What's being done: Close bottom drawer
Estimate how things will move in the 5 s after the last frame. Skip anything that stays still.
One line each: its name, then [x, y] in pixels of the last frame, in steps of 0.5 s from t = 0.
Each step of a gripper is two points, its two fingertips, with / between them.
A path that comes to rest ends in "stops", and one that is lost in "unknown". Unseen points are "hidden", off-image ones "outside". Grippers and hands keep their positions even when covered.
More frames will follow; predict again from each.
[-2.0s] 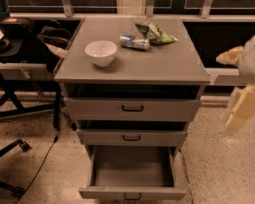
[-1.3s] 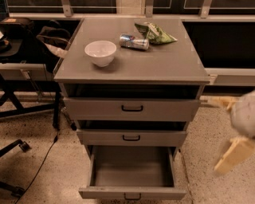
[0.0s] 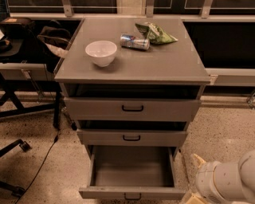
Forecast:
robot gripper with yellow fingers: [192, 155]/[182, 202] [190, 161]/[181, 202] [188, 167]/[180, 202] [183, 177]/[178, 201] [179, 187]/[177, 198] [176, 194]/[176, 196] [174, 190]/[174, 193] [173, 185]/[173, 188] [172, 186]/[173, 188] [173, 188]/[174, 191] [174, 190]/[174, 193]

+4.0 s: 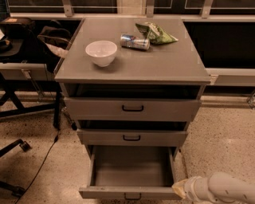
grey drawer with black handle: [132, 173] [132, 173] [132, 173] [132, 173] [132, 173] [132, 173] [132, 173] [132, 173] [132, 170] [132, 167] [132, 163]
robot gripper with yellow fingers: [172, 186]/[173, 188] [173, 188]/[174, 191] [174, 190]/[174, 193] [175, 195]/[175, 197] [176, 200]/[177, 202] [175, 202]/[175, 202] [173, 202]/[173, 202] [169, 200]/[169, 202] [165, 195]/[166, 197] [163, 189]/[163, 191] [160, 183]/[160, 185]

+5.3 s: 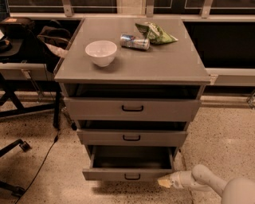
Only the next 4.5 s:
grey drawer with black handle: [132, 161] [132, 159] [132, 154] [133, 152] stops
robot gripper with yellow fingers: [158, 180]/[159, 182] [155, 177]/[156, 179] [152, 170]/[153, 172] [151, 163]/[152, 165] [153, 165]/[154, 168] [158, 173]/[158, 175] [162, 180]/[163, 182] [160, 182]/[159, 185] [157, 184]/[156, 187] [156, 185]/[154, 188]

